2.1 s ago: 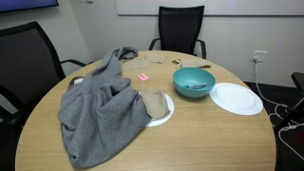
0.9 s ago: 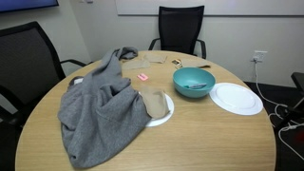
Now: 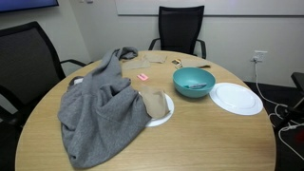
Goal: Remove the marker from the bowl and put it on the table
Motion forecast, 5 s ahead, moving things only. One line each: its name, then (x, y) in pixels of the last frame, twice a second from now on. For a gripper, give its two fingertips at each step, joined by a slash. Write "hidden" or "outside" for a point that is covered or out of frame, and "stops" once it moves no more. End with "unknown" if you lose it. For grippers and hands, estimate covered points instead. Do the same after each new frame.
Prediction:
gripper: outside outside outside/(269, 9) (232, 11)/(252, 25) (231, 13)/(251, 27) (228, 19)/(246, 32) (218, 28)/(235, 39) (201, 35)/(215, 45) (191, 48)/(204, 59) (187, 57)/(197, 68) (184, 66)/(194, 77)

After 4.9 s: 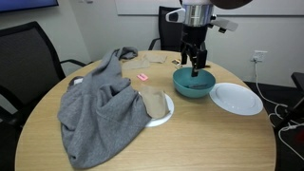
green-capped marker: (195, 86) (195, 86) (195, 86) (195, 86) (194, 86) (193, 82) (192, 72) (192, 59) (187, 57) (184, 66) (182, 72)
gripper: (184, 65)/(194, 76) (186, 69)/(194, 79) (189, 76)/(196, 85) (192, 80)/(198, 88) (191, 83)/(194, 88) (190, 84)/(191, 86) (190, 73)/(192, 75) (195, 54)/(197, 56) (187, 54)/(189, 56) (184, 68)/(187, 70) (182, 72)/(186, 74)

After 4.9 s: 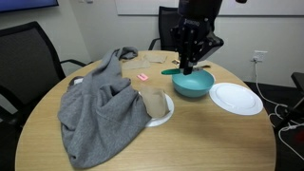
green-capped marker: (182, 71) (180, 77) (169, 95) (171, 120) (174, 144) (177, 158) hidden hidden hidden hidden hidden
gripper: (182, 72)/(186, 74) (181, 77)/(184, 80) (169, 96)/(172, 99) (170, 125)/(173, 129) (176, 147)/(179, 152) (179, 157)/(181, 162) (177, 155)/outside (178, 142)/outside (184, 135)/(189, 169) (201, 126)/(206, 160) (220, 111)/(226, 145)

